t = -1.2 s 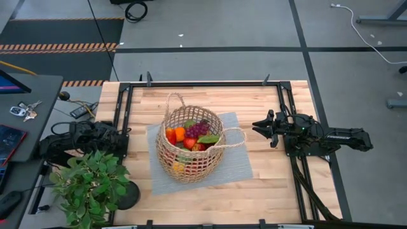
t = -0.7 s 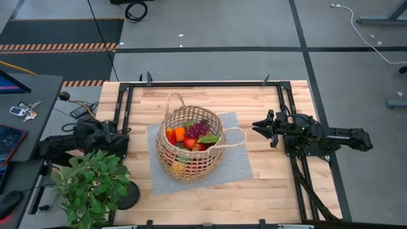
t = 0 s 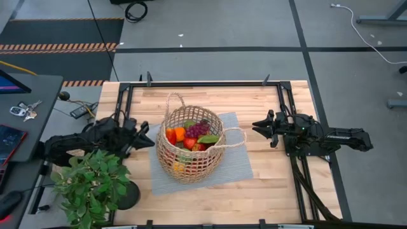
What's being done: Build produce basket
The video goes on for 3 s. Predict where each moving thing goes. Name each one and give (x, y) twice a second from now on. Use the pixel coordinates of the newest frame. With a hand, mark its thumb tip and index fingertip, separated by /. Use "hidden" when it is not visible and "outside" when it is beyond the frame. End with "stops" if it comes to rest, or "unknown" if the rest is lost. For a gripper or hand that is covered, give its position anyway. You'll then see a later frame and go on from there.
human hand: outside outside outside outside (0, 199)/(14, 190) (0, 202)/(7, 194) (0, 204)/(6, 196)

